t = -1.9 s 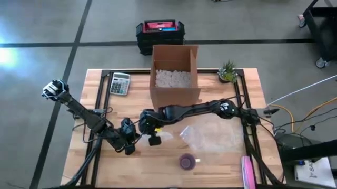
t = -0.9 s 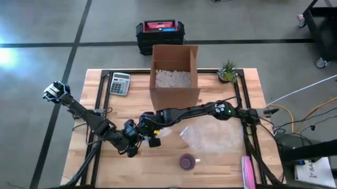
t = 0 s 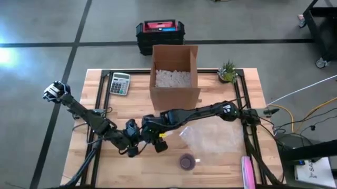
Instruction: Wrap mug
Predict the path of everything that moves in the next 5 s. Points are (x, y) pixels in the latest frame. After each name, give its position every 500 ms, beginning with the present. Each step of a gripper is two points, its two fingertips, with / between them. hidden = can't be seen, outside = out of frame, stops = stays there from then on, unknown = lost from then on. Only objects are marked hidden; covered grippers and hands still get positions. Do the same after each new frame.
bubble-wrapped bundle: (156, 133) (155, 130) (153, 127) (152, 124) (165, 69) (171, 70) (172, 79) stops
left gripper: (147, 135)/(147, 137) (143, 136)/(143, 137) (138, 136)/(138, 137) (134, 136)/(134, 138) (141, 138)/(141, 140) (143, 139)/(143, 140) (143, 142)/(143, 143) (144, 142)/(144, 143) (145, 143)/(145, 144) (153, 149)/(153, 150) (165, 160)/(165, 161)
right gripper: (143, 128)/(148, 139) (146, 125)/(150, 137) (148, 121)/(153, 136) (151, 118)/(155, 134) (160, 62)/(161, 79) (165, 63)/(168, 73) (168, 75)/(171, 84) (176, 82)/(178, 93) (184, 90)/(186, 102) (191, 118)/(194, 128) (198, 149)/(201, 157)

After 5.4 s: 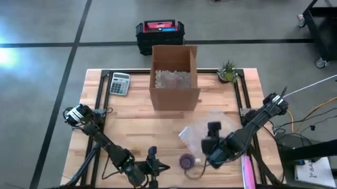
clear bubble wrap sheet: (212, 136) (211, 136) (206, 134) (203, 133) (202, 133) (201, 133) (198, 131) (194, 128) (191, 127) (188, 127) (186, 127)
left gripper: (170, 166)/(170, 167) (169, 164)/(169, 165) (172, 152)/(172, 153) (173, 143)/(174, 144) (172, 141)/(172, 143) (175, 142)/(175, 143) (176, 136)/(176, 138) (167, 129)/(168, 131) (159, 127)/(160, 131) (154, 127)/(155, 132) (150, 130)/(151, 134)
right gripper: (206, 142)/(209, 150) (203, 129)/(203, 134) (204, 127)/(204, 130) (210, 128)/(210, 130) (215, 133)/(216, 135) (206, 131)/(206, 132) (189, 121)/(189, 123) (174, 116)/(174, 118) (166, 112)/(166, 114) (164, 112)/(164, 116) (166, 114)/(167, 122)

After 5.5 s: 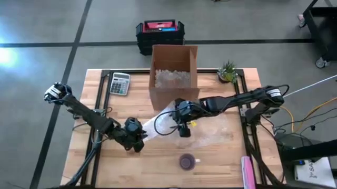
clear bubble wrap sheet: (184, 127) (185, 127) (186, 127) (185, 129) (182, 132) (180, 134) stops
left gripper: (146, 132)/(147, 136) (151, 132)/(153, 137) (157, 132)/(158, 137) (156, 130)/(157, 135) (152, 127)/(153, 130) (147, 124)/(148, 126) (162, 131)/(162, 132) (158, 123)/(158, 124) (154, 121)/(155, 123) (160, 136)/(161, 137) (163, 146)/(163, 147)
right gripper: (169, 115)/(171, 128) (182, 121)/(183, 130) (195, 126)/(196, 132) (200, 131)/(201, 135) (200, 134)/(201, 137) (201, 137)/(201, 140) (200, 137)/(201, 139) (200, 139)/(201, 141) (201, 141)/(201, 143) (196, 145)/(199, 151) (189, 153)/(194, 162)

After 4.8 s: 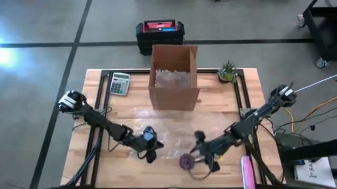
clear bubble wrap sheet: (179, 134) (179, 134) (179, 134) (179, 136) (179, 140) (179, 141) (178, 141) (174, 142) (169, 141) (160, 139) (160, 138)
purple mug: (187, 162) (187, 160) (187, 158) (182, 147) (176, 134) stops
left gripper: (164, 145)/(164, 146) (162, 147)/(162, 149) (160, 150)/(160, 151) (158, 154)/(158, 155) (157, 157)/(157, 159) (157, 158)/(157, 160) (158, 156)/(158, 158) (160, 152)/(160, 154) (162, 147)/(162, 149) (166, 138)/(166, 140) (172, 132)/(172, 134)
right gripper: (190, 152)/(195, 162) (187, 155)/(192, 162) (184, 158)/(189, 161) (177, 150)/(182, 153) (170, 138)/(175, 140) (172, 139)/(178, 143) (182, 141)/(186, 147) (197, 145)/(200, 149) (203, 146)/(203, 148) (176, 136)/(176, 138) (175, 135)/(175, 137)

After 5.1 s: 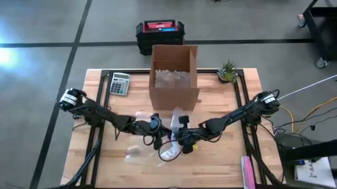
left gripper: (173, 131)/(173, 133) (176, 133)/(176, 134) (176, 132)/(176, 134) (176, 132)/(176, 133) (176, 131)/(176, 133) (174, 132)/(174, 134) (173, 134)/(173, 135) (175, 134)/(175, 136) (176, 135)/(176, 136) (175, 136)/(175, 138) (166, 150)/(166, 151)
right gripper: (174, 135)/(175, 137) (174, 135)/(175, 138) (179, 128)/(179, 130) (184, 120)/(184, 122) (182, 124)/(183, 127) (171, 135)/(172, 137) (166, 136)/(166, 138) (171, 132)/(172, 134) (175, 129)/(176, 132) (173, 135)/(173, 138) (173, 136)/(173, 139)

